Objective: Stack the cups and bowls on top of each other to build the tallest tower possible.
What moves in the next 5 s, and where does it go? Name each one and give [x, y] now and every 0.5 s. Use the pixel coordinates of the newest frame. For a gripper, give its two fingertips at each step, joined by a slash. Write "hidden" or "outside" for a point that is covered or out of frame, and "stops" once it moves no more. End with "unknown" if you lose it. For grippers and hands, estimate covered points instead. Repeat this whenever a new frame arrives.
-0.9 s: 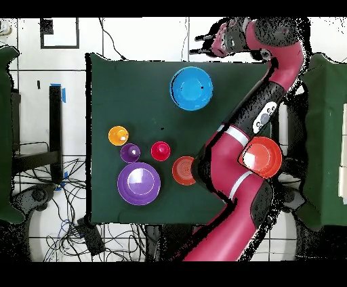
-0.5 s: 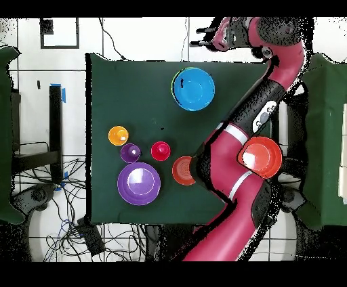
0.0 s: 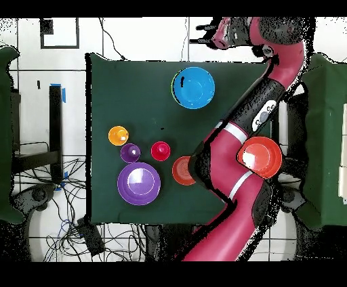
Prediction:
robot gripper: [196, 28]/[191, 41] [202, 40]/[197, 54] [233, 63]/[229, 79] [246, 80]/[243, 96] [234, 90]/[233, 106] [215, 97]/[216, 112] [213, 100]/[216, 115] [227, 96]/[230, 109] [220, 81]/[223, 94] [191, 70]/[194, 83] [177, 63]/[178, 76]

